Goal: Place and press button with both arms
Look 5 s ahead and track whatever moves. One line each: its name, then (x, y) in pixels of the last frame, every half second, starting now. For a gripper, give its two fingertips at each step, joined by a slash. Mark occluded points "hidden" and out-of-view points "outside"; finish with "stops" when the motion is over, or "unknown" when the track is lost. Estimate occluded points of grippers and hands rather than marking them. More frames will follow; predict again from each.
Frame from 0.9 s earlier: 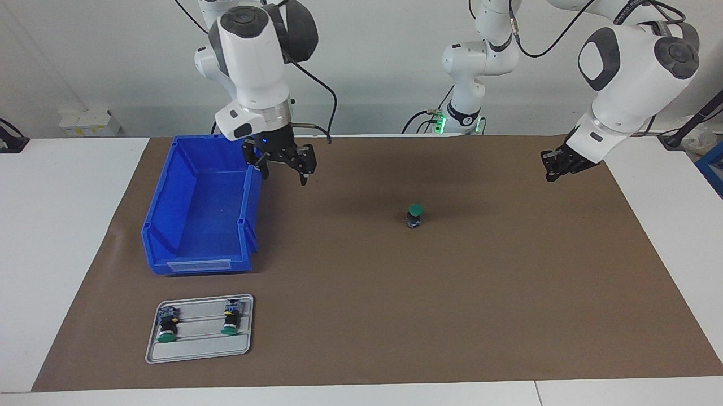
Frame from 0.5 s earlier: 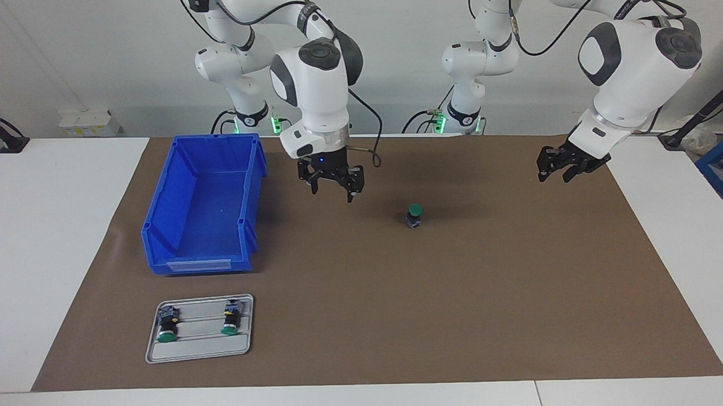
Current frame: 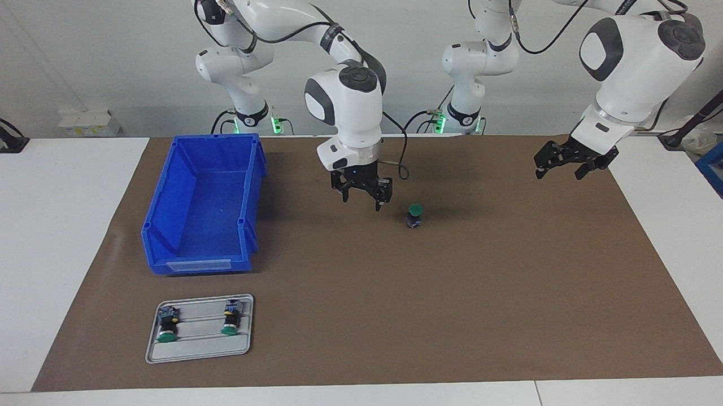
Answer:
green-capped push button: (415, 215) (415, 215) (415, 215) (415, 215) (411, 217) (365, 221) (281, 226) (235, 231) (205, 233) (208, 238) (210, 240)
robot's right gripper: (361, 200)/(389, 208) (389, 209)/(415, 218) (401, 212)/(424, 220) (404, 210)/(424, 217) (406, 213)/(418, 218) (359, 208)/(373, 214) (269, 216)/(285, 220) (223, 227)/(240, 228) (193, 229)/(210, 226) (197, 237)/(212, 231) (194, 239)/(219, 230)

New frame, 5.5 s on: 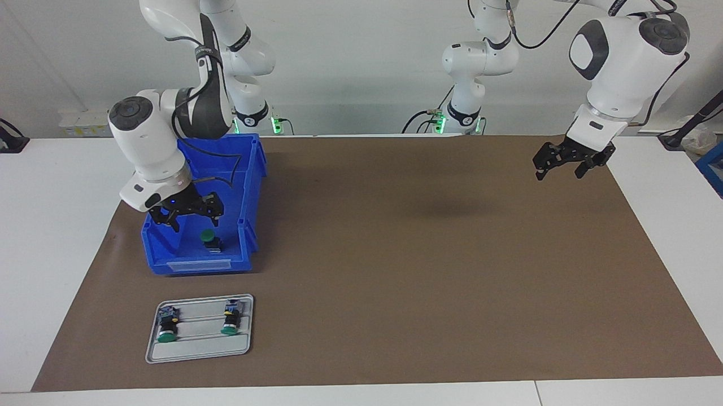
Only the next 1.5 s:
robot's right gripper: (179, 228)/(215, 223) (172, 204)/(211, 207) (166, 171)/(207, 176) (169, 161)/(209, 166)

